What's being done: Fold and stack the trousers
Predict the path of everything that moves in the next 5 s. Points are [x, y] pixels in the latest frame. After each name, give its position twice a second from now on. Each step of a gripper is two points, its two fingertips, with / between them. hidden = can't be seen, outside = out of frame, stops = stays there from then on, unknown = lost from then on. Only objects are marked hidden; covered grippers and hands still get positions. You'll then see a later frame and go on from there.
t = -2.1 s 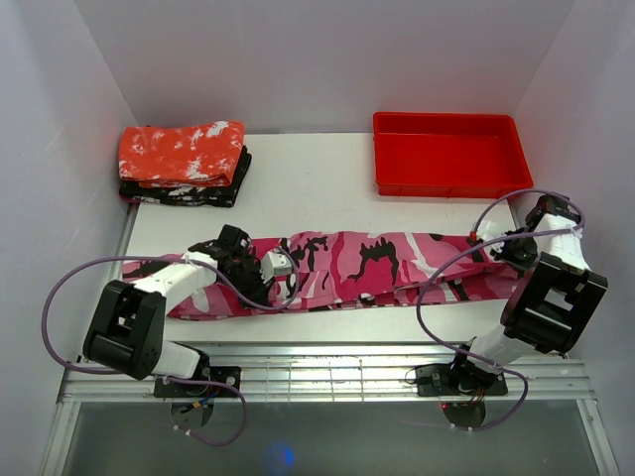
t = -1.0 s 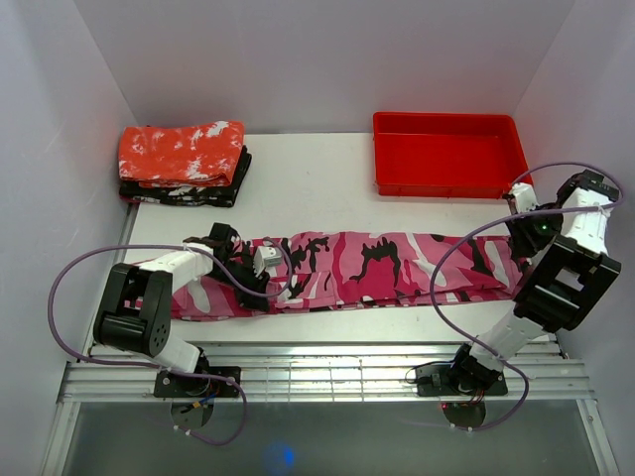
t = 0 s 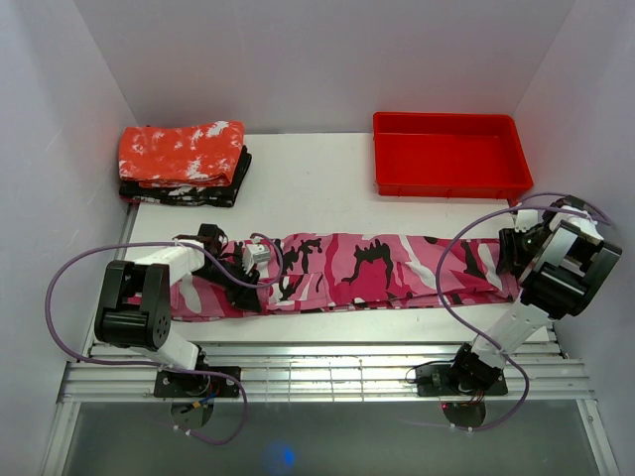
pink camouflage trousers: [323, 276] [323, 276] [323, 277] [323, 278] [323, 278] [319, 278] [318, 278] [314, 278] [311, 278] [313, 278] [321, 278]
robot's right gripper: [497, 273]/[514, 273] [506, 272]/[506, 272] [518, 267]/[518, 267] [509, 274]/[526, 273] [506, 282]/[506, 282] [431, 271]/[441, 266] [420, 268]/[444, 256] [401, 274]/[416, 269] [395, 280]/[409, 273] [412, 266]/[414, 265] [500, 266]/[503, 265]

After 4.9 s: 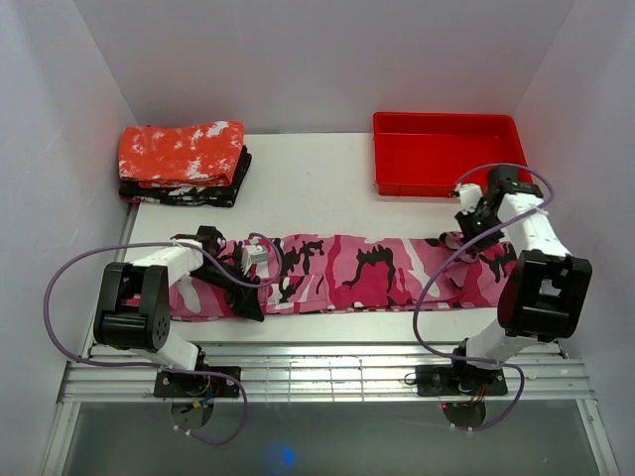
robot's left gripper: [257, 306]/[263, 320] [257, 306]/[263, 320] [257, 305]/[263, 319] [244, 260]/[252, 282] [272, 231]/[279, 249] [288, 230]/[295, 246] [302, 238]/[305, 253] [311, 240]/[312, 256] [312, 237]/[314, 253] [313, 232]/[315, 248] [312, 232]/[314, 248]
robot's right gripper: [467, 254]/[470, 253] [511, 286]/[513, 285] [511, 278]/[516, 276] [520, 256]/[540, 250] [490, 249]/[504, 244] [491, 254]/[507, 248] [493, 256]/[507, 253] [483, 263]/[497, 262] [480, 272]/[497, 272] [487, 271]/[506, 270] [493, 273]/[495, 273]

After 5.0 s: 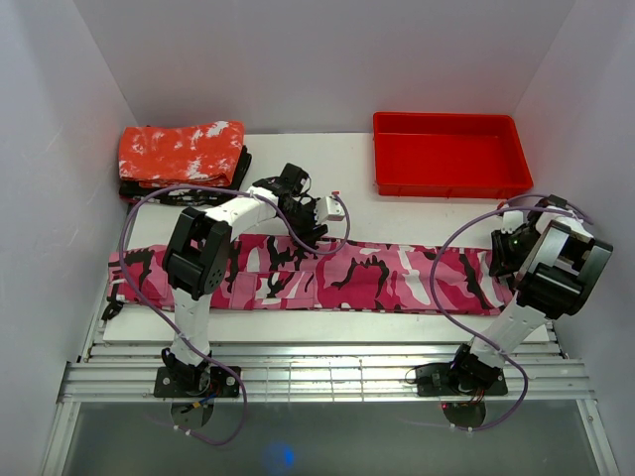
pink camouflage trousers: [314, 276] [316, 274] [318, 274] [319, 274] [320, 270] [321, 265] stops
robot's left gripper: [313, 232]/[314, 248] [312, 232]/[314, 247] [310, 231]/[313, 247] [311, 240]/[312, 242] [310, 229]/[310, 229] [301, 215]/[309, 233] [244, 224]/[260, 233] [179, 262]/[195, 261] [182, 224]/[203, 234] [217, 209]/[230, 221] [237, 238]/[237, 239]
robot's right gripper: [491, 274]/[496, 274] [508, 265]/[508, 265] [500, 268]/[525, 266] [491, 269]/[498, 268] [484, 292]/[487, 291] [484, 278]/[491, 276] [445, 271]/[452, 267] [455, 278]/[462, 275] [441, 242]/[459, 230] [379, 197]/[396, 179] [318, 212]/[331, 198]

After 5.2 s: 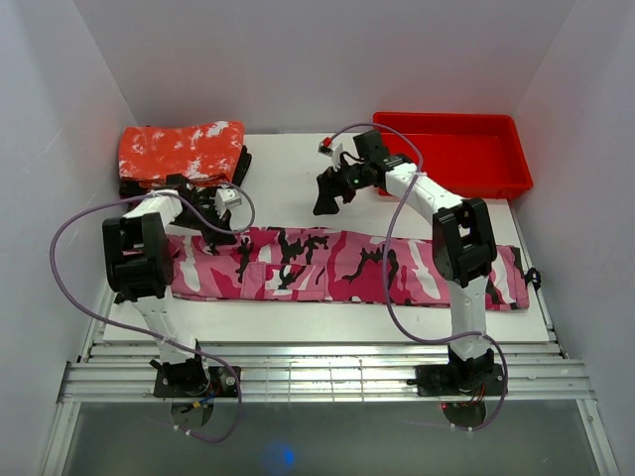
robot's left gripper: [237, 241]/[237, 241] [238, 270]/[238, 270] [239, 273]/[239, 274] [244, 227]/[250, 238] [261, 254]/[268, 261] [251, 253]/[259, 261] [247, 251]/[259, 259] [249, 226]/[263, 233] [242, 252]/[254, 259] [248, 250]/[250, 252] [246, 241]/[249, 243]
robot's right gripper: [314, 212]/[327, 197] [301, 217]/[306, 211] [289, 261]/[292, 259] [292, 265]/[293, 263] [291, 265]/[293, 263] [289, 265]/[290, 263] [288, 263]/[290, 262] [288, 263]/[290, 261] [288, 263]/[290, 262] [293, 274]/[304, 264] [304, 280]/[309, 276]

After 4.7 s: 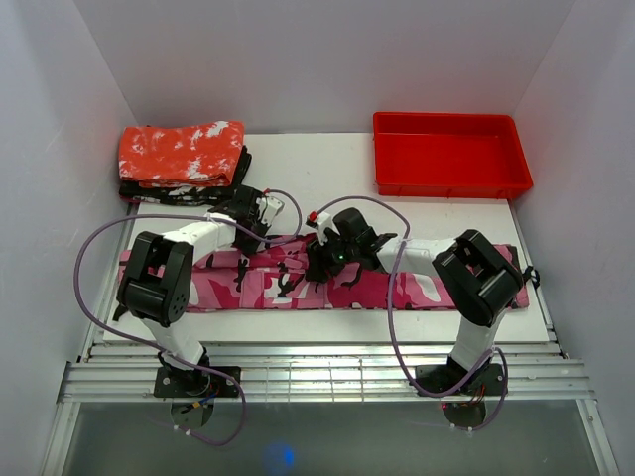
pink camouflage trousers: [323, 276] [316, 276] [314, 276] [313, 276] [311, 276] [311, 275] stops
robot's left gripper: [249, 249]/[251, 250] [239, 228]/[250, 234] [259, 225]/[263, 228] [240, 245]/[252, 255] [244, 244]/[244, 244] [237, 202]/[237, 202] [240, 215]/[247, 220] [234, 244]/[246, 253] [236, 238]/[236, 238] [236, 208]/[236, 208] [220, 193]/[240, 205]
robot's right gripper: [305, 278]/[315, 269] [302, 279]/[305, 276] [300, 279]/[304, 276] [300, 279]/[303, 276] [300, 279]/[302, 277] [300, 279]/[302, 277] [300, 280]/[302, 278] [300, 280]/[302, 278] [300, 280]/[302, 278] [299, 280]/[301, 278] [299, 283]/[307, 274]

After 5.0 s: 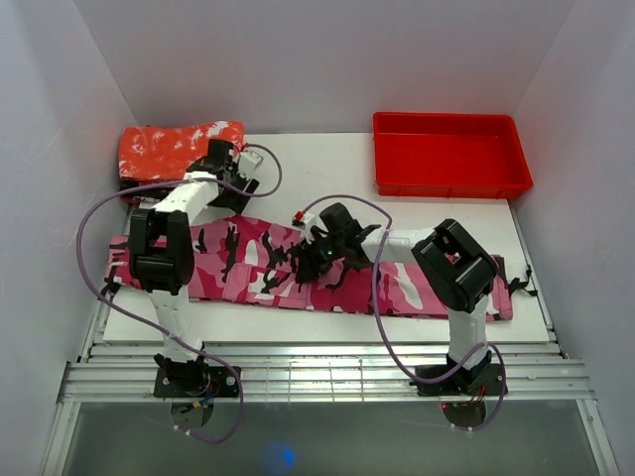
pink camouflage trousers: [309, 272] [344, 262] [330, 258] [310, 255] [305, 254] [305, 254] [311, 255] [308, 256] [294, 256] [284, 256] [278, 257]
robot's left gripper: [222, 196]/[241, 209] [221, 242]/[240, 252] [195, 255]/[214, 259] [153, 263]/[175, 267] [154, 263]/[176, 267] [153, 260]/[176, 264] [155, 252]/[184, 256] [159, 248]/[187, 251] [171, 270]/[198, 269] [175, 275]/[201, 274] [175, 275]/[201, 274]
robot's right gripper: [298, 280]/[304, 275] [353, 273]/[369, 263] [366, 263]/[382, 253] [446, 247]/[469, 245] [491, 258]/[515, 262] [478, 257]/[491, 260] [497, 258]/[497, 259] [492, 232]/[492, 232] [367, 232]/[368, 232] [317, 256]/[317, 256] [300, 255]/[301, 255]

